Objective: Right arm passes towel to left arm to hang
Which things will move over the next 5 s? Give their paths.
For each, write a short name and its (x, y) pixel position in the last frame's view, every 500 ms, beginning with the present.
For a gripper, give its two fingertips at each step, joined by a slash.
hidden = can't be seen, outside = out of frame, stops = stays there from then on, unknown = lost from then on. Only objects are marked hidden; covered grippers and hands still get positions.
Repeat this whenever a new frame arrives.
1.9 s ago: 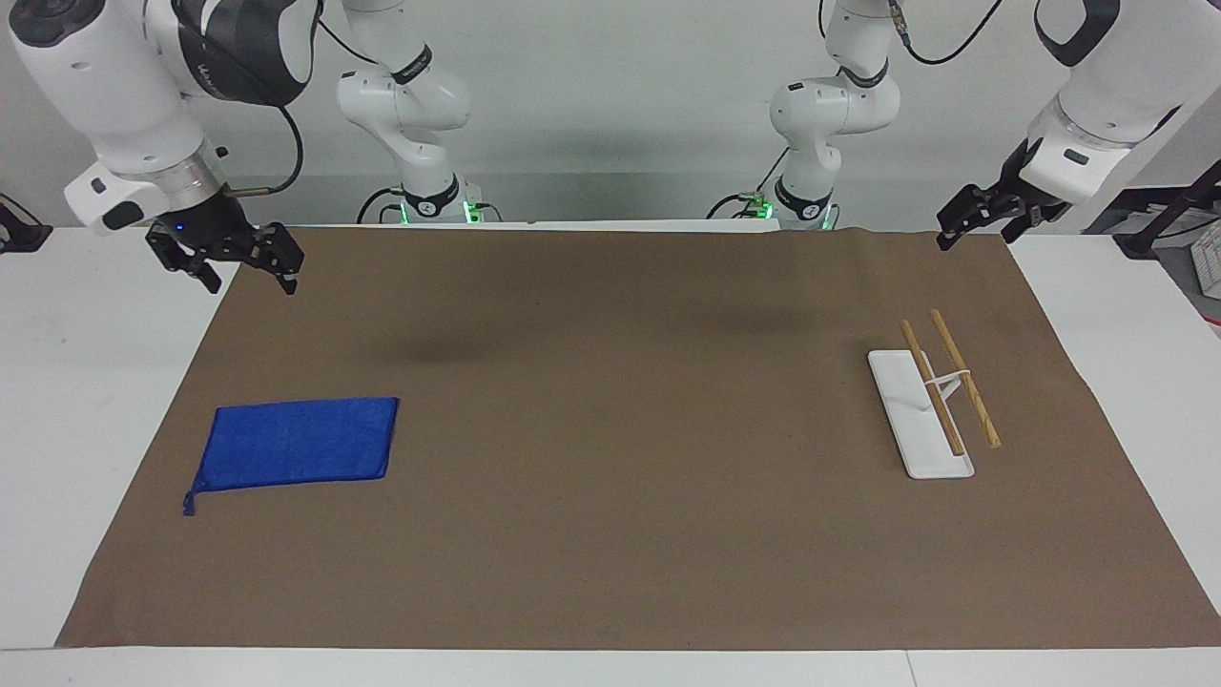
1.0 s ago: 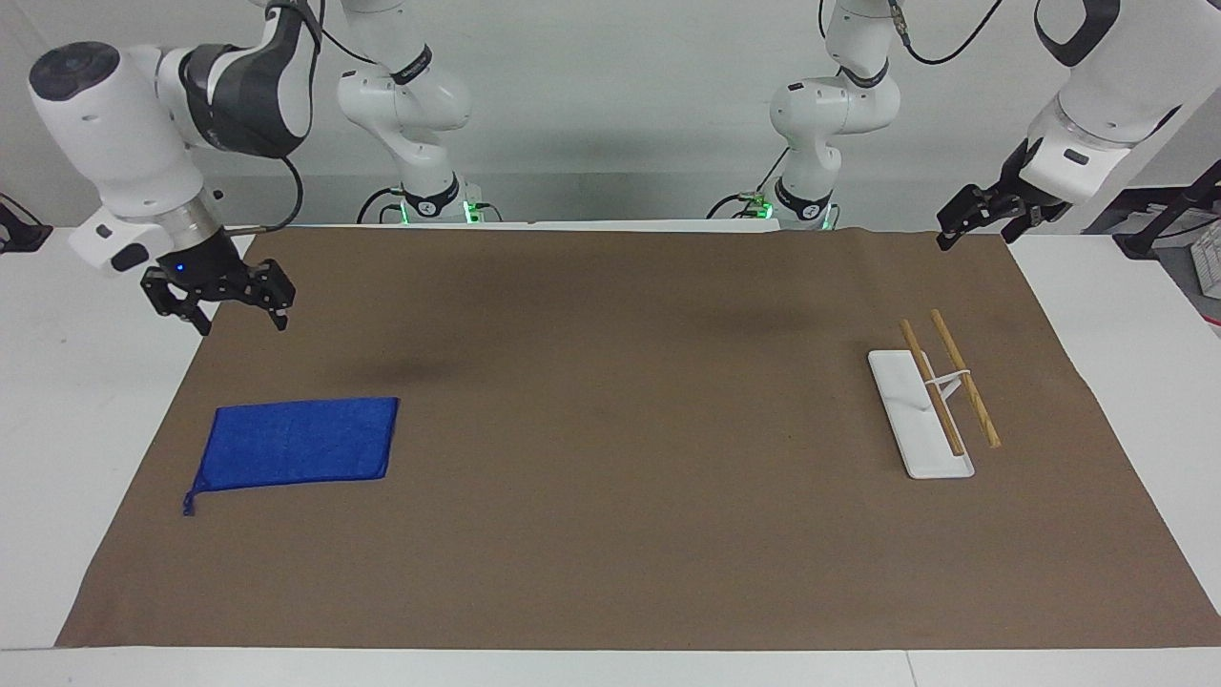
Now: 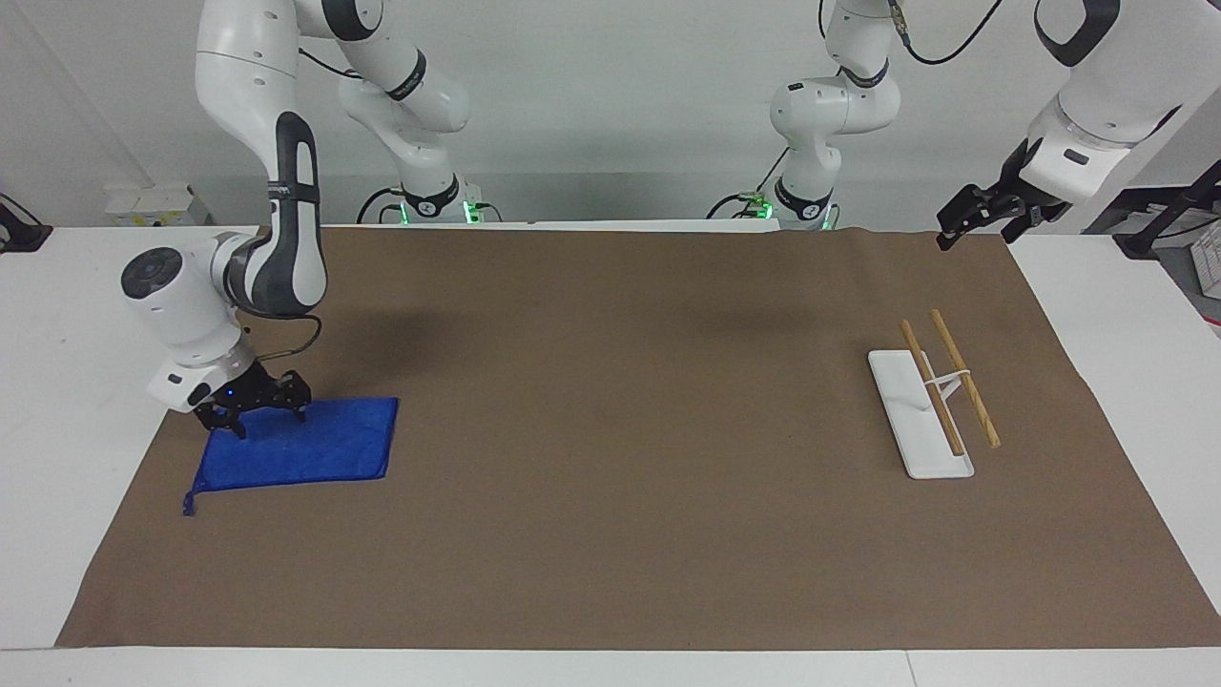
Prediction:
blue towel: (298, 443) (298, 443) (303, 441) (317, 437) (369, 409) (502, 358) (643, 313) (704, 290) (726, 285) stops
robot's left gripper: (946, 245)/(1006, 237) (946, 245)/(1006, 237) (946, 245)/(1006, 237) (946, 245)/(1006, 237) (946, 245)/(1006, 237) (946, 245)/(1006, 237) (944, 246)/(1001, 234) (896, 312)/(903, 271) (830, 324)/(811, 277) (792, 312)/(775, 268) (775, 317)/(764, 293)
robot's right gripper: (245, 434)/(301, 419) (251, 442)/(301, 428) (261, 442)/(299, 431) (283, 432)/(286, 431) (340, 388)/(342, 388) (501, 322)/(504, 323) (631, 285)/(633, 286) (704, 266)/(705, 268) (714, 258)/(716, 260) stops

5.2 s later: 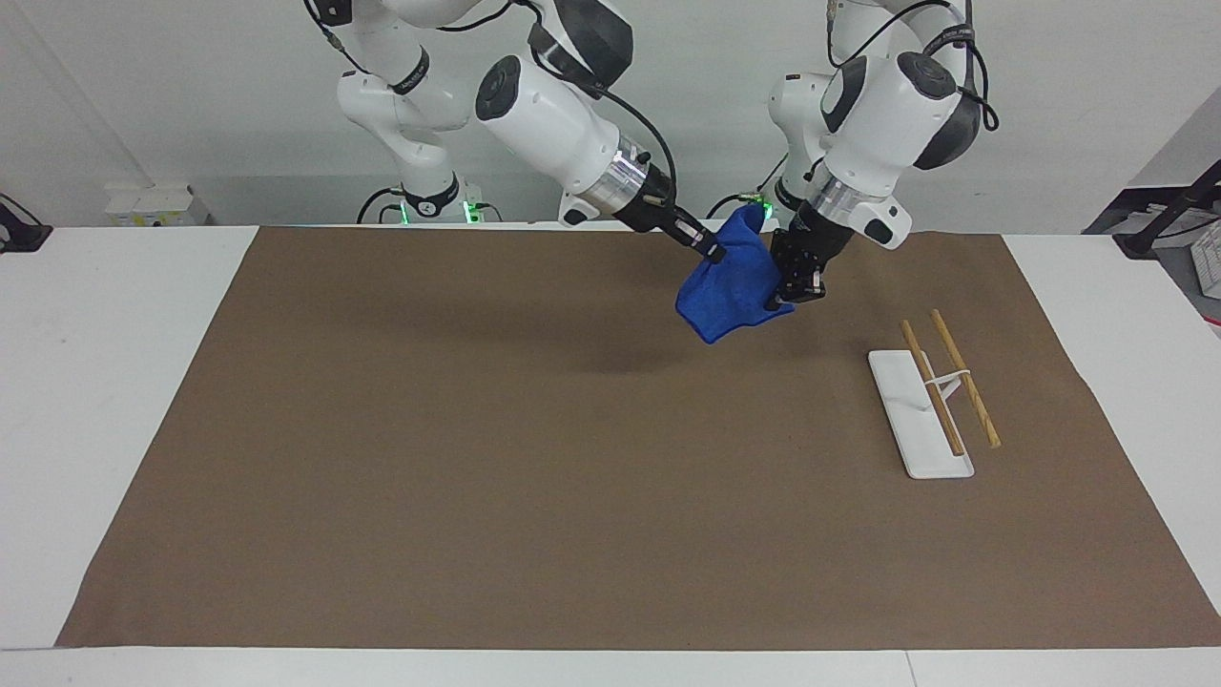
blue towel: (731, 284) (731, 287) (768, 328) (838, 356) (903, 365) (943, 375) (963, 385) (968, 391) (963, 391) (951, 394) (937, 399)
robot's left gripper: (771, 312)/(767, 303) (770, 308)/(769, 307) (775, 312)/(774, 311) (862, 337)/(861, 336) (935, 348)/(935, 347) (991, 361)/(991, 360) (1048, 368)/(1048, 368) (1037, 376)/(1037, 375) (1038, 370)/(1038, 369) (1042, 369)/(1047, 358) (1040, 313)/(1073, 289)
robot's right gripper: (719, 255)/(720, 256) (719, 255)/(720, 256) (700, 249)/(730, 260) (540, 329)/(595, 332) (324, 350)/(388, 345) (222, 328)/(291, 323) (227, 289)/(293, 287) stops

